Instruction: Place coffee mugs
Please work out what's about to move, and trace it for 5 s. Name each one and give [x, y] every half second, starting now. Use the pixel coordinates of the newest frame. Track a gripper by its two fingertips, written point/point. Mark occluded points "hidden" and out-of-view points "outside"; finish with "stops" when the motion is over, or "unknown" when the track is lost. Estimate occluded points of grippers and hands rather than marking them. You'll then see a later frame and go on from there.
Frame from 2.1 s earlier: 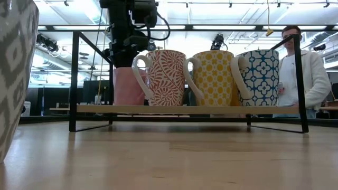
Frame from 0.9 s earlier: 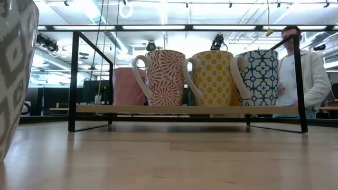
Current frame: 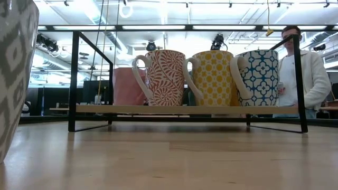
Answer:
grey diamond-patterned mug: [9, 73] [9, 73] [9, 73] [9, 73] [16, 58] [86, 23] [119, 17] [126, 24] [121, 44] [124, 64] [122, 72]
left gripper: outside outside outside [43, 48]/[27, 40] [42, 29]/[34, 24] outside outside [126, 13]/[125, 10] [121, 32]/[119, 29] [121, 52]/[119, 50] [119, 58]/[118, 56]

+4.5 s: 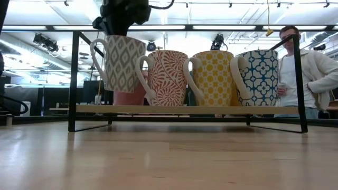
grey diamond-patterned mug: [124, 64] [122, 72] [120, 78] stops
left gripper: [121, 52]/[119, 50] [119, 58]/[118, 56] [117, 63]/[116, 61] [117, 64]/[115, 62] [116, 64]/[112, 61] [123, 47]/[119, 47] outside outside outside outside outside

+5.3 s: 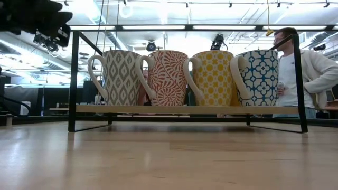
left gripper: [72, 15]/[62, 6] [75, 21]/[66, 14] [78, 28]/[70, 22] [78, 28]/[70, 22] [78, 29]/[70, 23] [78, 29]/[70, 23] [78, 38]/[71, 33] [82, 42]/[76, 37] [83, 42]/[78, 36] stops
right gripper: outside outside outside [275, 11]/[282, 3] [265, 33]/[271, 26] [262, 45]/[267, 39] stops

